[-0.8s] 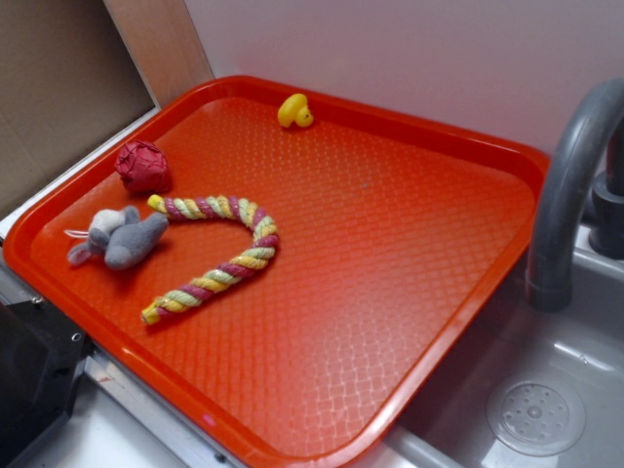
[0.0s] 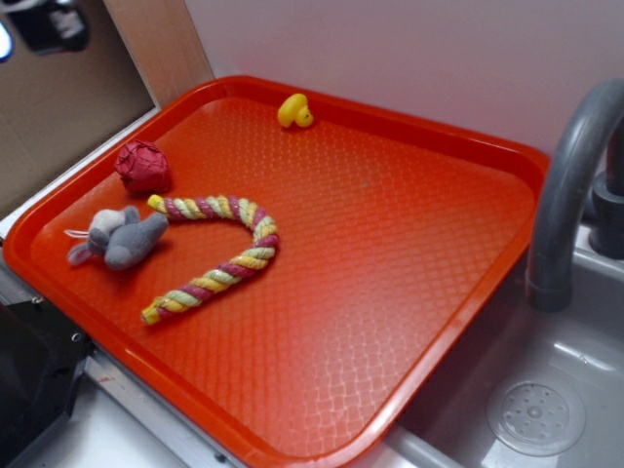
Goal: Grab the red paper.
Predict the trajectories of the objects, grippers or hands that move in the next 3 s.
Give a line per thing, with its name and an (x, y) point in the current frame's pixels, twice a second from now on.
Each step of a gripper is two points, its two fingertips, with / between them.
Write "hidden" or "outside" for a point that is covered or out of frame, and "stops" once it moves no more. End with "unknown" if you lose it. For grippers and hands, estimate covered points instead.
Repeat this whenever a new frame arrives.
crumpled red paper ball: (142, 167) (142, 167) (142, 168) (142, 169) (138, 174) (124, 125) (113, 72)
robot gripper: (5, 60)/(42, 55) (76, 91)/(129, 79) (93, 125)/(145, 118) (109, 160)/(160, 158) (117, 183)/(164, 185) (102, 133)/(146, 135) (90, 79)/(133, 81)

